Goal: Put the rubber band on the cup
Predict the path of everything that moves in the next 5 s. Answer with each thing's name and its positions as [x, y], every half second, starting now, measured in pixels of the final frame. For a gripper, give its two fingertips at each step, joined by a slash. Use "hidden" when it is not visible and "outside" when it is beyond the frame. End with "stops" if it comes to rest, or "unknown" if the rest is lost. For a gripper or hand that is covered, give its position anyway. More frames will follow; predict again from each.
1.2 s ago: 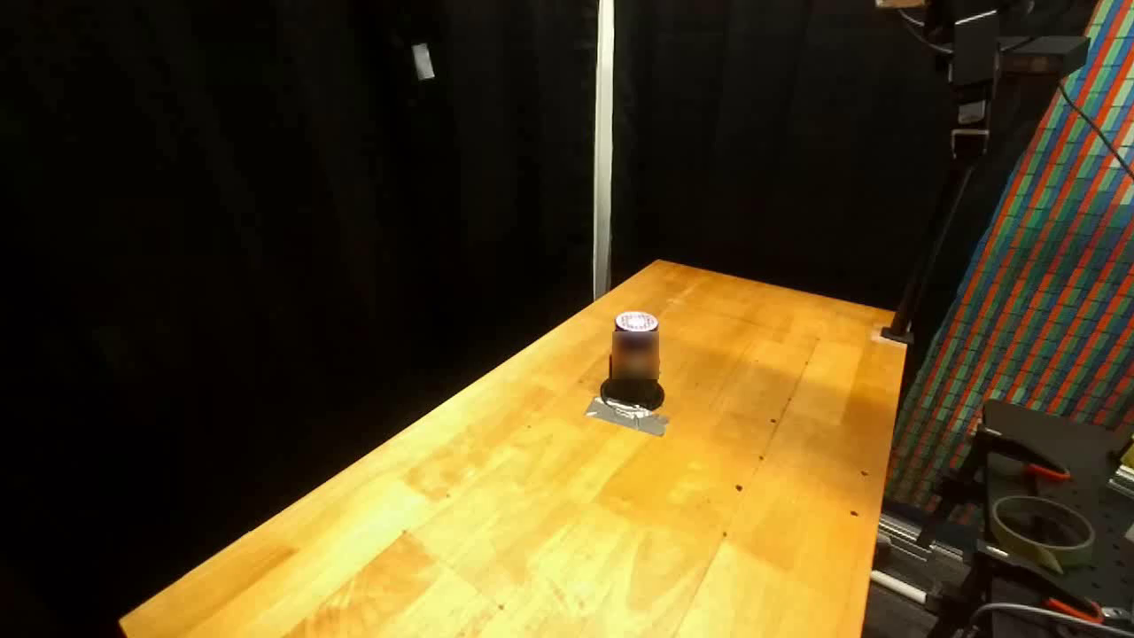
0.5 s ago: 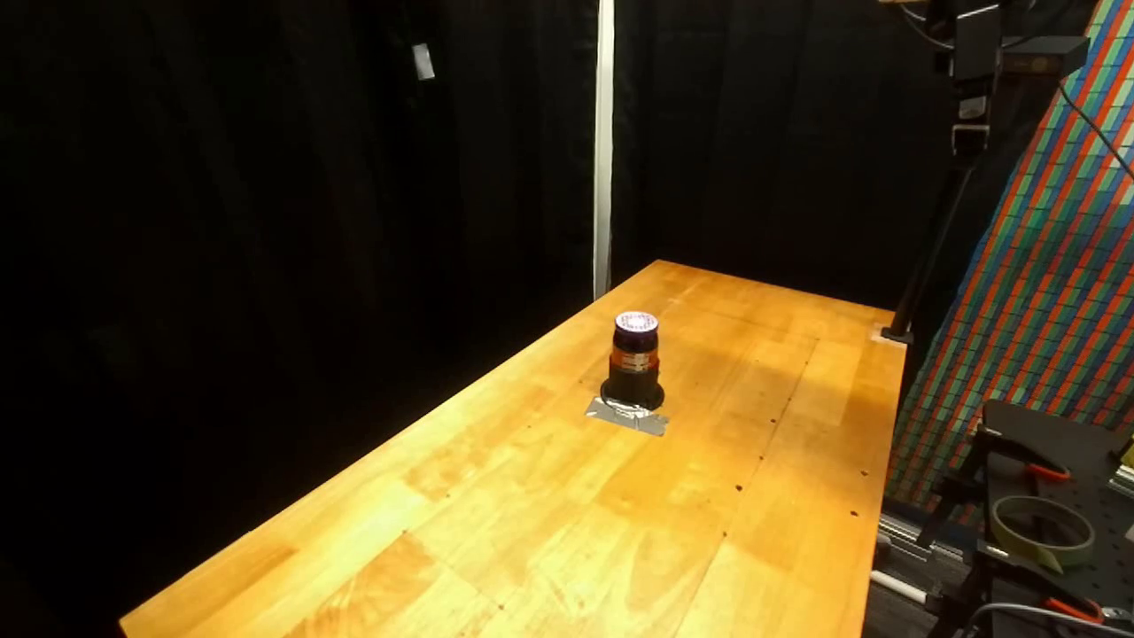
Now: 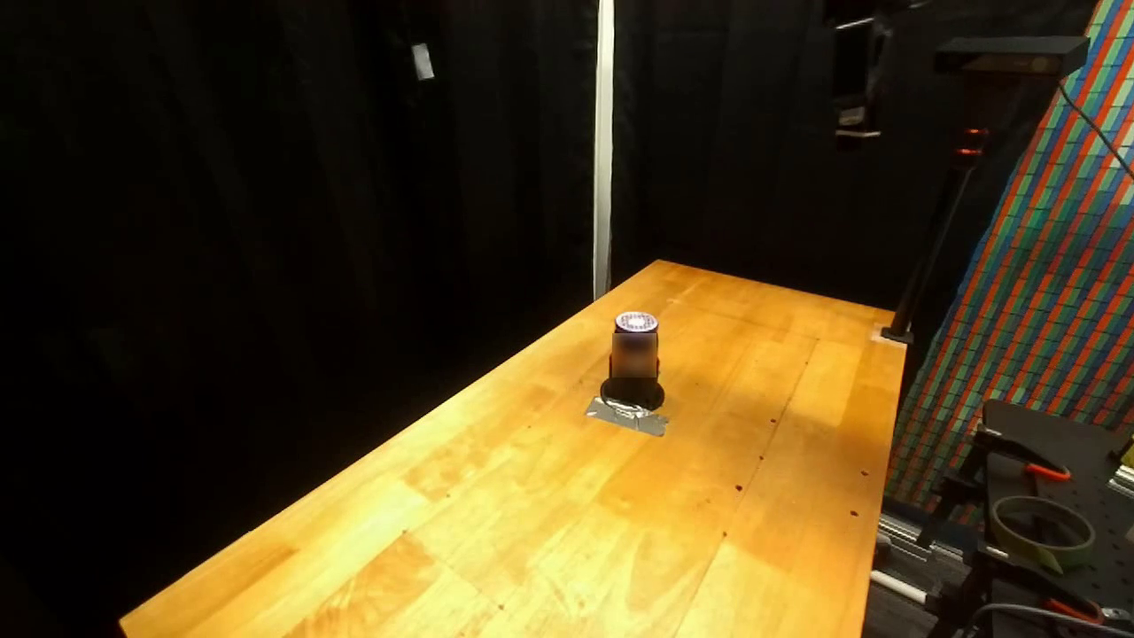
rubber band: [858, 131] [766, 190] [674, 249] [634, 284] [627, 304] [622, 320] [623, 322] [625, 323] [634, 328] [645, 334] [650, 338]
gripper: [860, 140]/[846, 150] [705, 182]/[677, 200] [665, 250]/[636, 270] [647, 288]/[618, 309] [638, 304]/[609, 325] [640, 315]/[611, 337] [641, 316]/[613, 337] [636, 316]/[607, 337] [657, 318]/[629, 340] [689, 326]/[661, 346] [693, 344]/[665, 363]

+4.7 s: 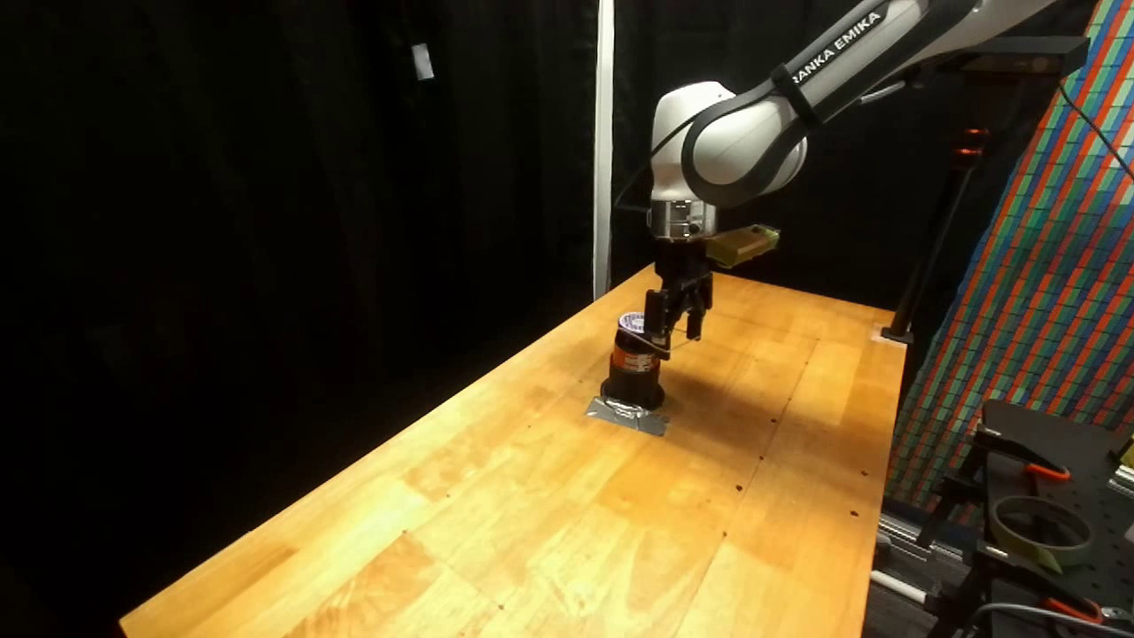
gripper: [693, 338]/[664, 357] [693, 344]/[664, 362] [687, 340]/[655, 356] [692, 345]/[659, 362] [684, 354]/[653, 374] [680, 355]/[649, 378] [698, 346]/[669, 369] [706, 345]/[690, 360] [686, 351]/[684, 354] [669, 340]/[668, 341] [673, 331]/[672, 332]

